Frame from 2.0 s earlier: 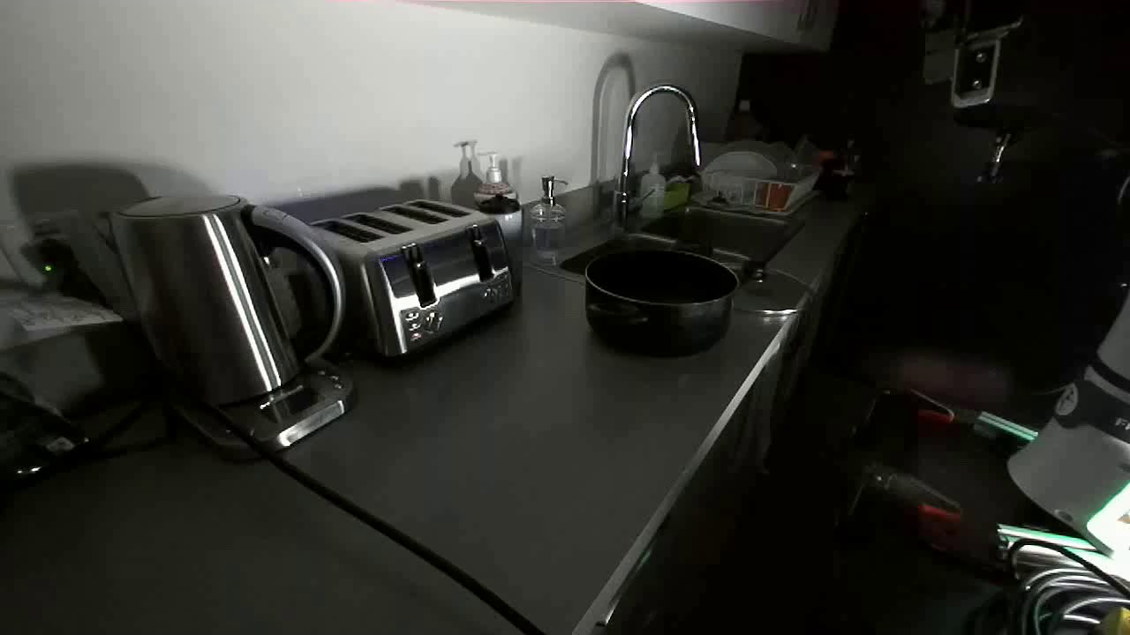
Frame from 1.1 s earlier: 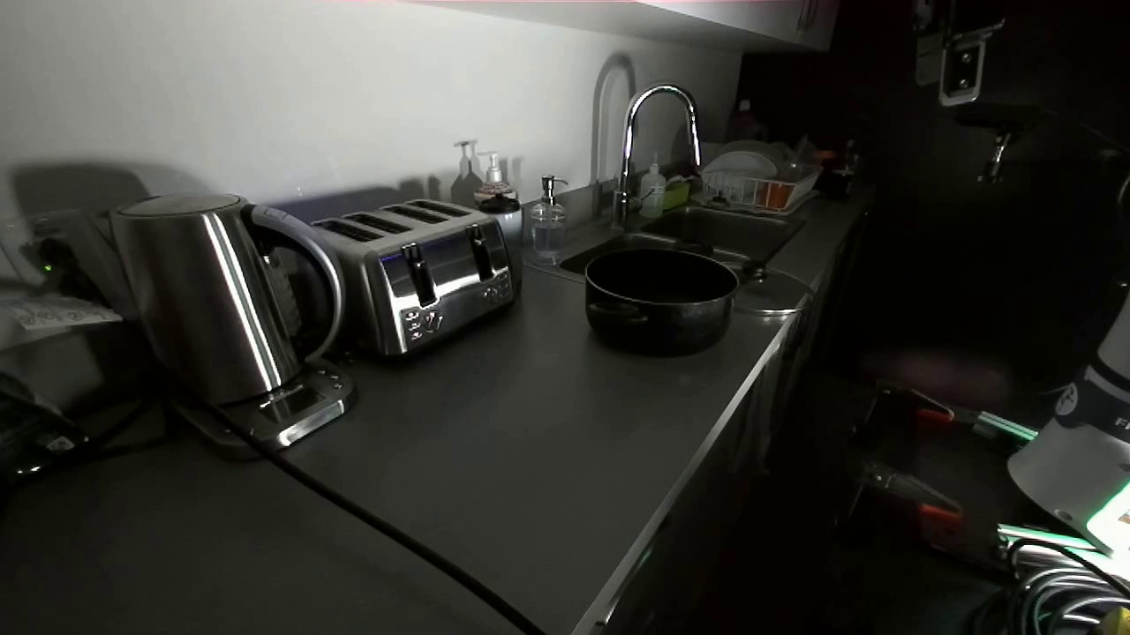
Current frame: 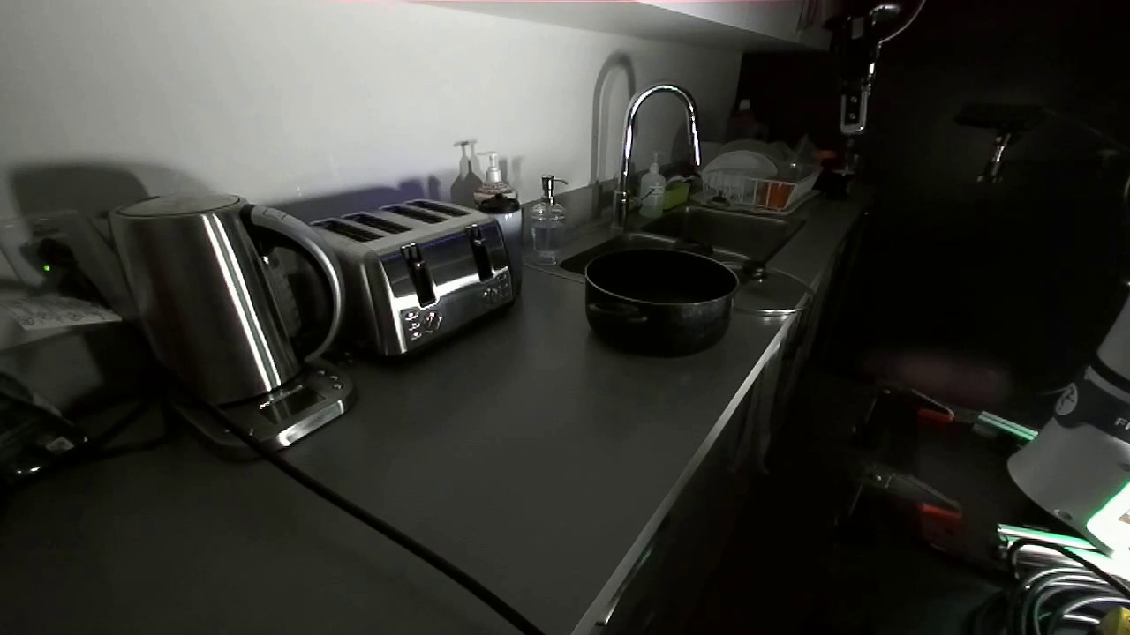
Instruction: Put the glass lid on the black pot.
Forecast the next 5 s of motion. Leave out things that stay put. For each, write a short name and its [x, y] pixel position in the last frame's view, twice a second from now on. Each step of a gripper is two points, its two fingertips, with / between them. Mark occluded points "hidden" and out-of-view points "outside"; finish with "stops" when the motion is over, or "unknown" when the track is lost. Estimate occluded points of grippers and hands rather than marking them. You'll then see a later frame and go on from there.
gripper: [852, 134]/[848, 135] [816, 165]/[798, 167] [805, 175]/[779, 178] [800, 184]/[771, 187] [793, 202]/[762, 206] [789, 220]/[757, 225] [783, 234]/[751, 240] [777, 246]/[744, 254] [767, 253]/[735, 262] [766, 259]/[734, 268] [767, 264]/[736, 273]

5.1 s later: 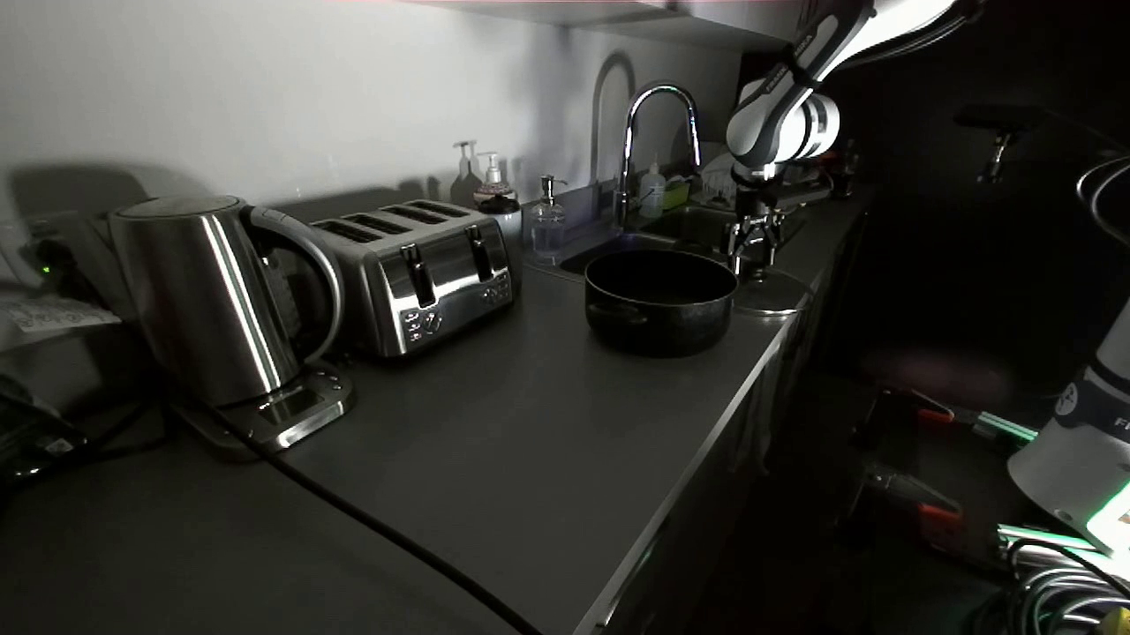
glass lid: [757, 289] [754, 288] [754, 288] [755, 273] [756, 258] [764, 243] [773, 229] [774, 215] [743, 205] [716, 214] [694, 230]
gripper: [767, 264]/[736, 274] [759, 267]/[741, 273] [757, 267]/[740, 272] [756, 246]/[740, 250] [763, 237]/[746, 241] [773, 236]/[756, 240] [790, 225]/[773, 229] [789, 191]/[772, 195] [754, 177]/[740, 183] [722, 190]/[710, 196] [700, 206]/[689, 212]

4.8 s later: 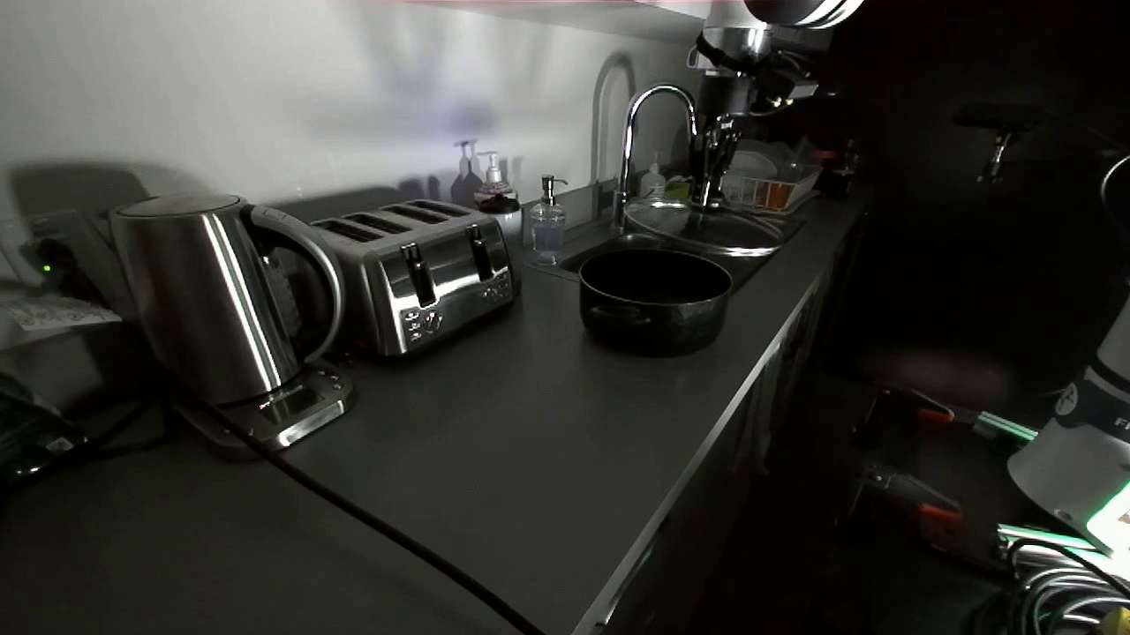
glass lid: [703, 224] [682, 239] [664, 254] [657, 260] [659, 266] stops
gripper: [709, 200]/[698, 206] [687, 215]/[675, 222] [668, 229]/[657, 237] [661, 235]/[650, 243] [662, 242]/[651, 251] [661, 243]/[650, 251] [657, 244]/[647, 253] [657, 247]/[647, 256] [660, 247]/[650, 256] [661, 247]/[651, 256] [664, 231]/[645, 247]

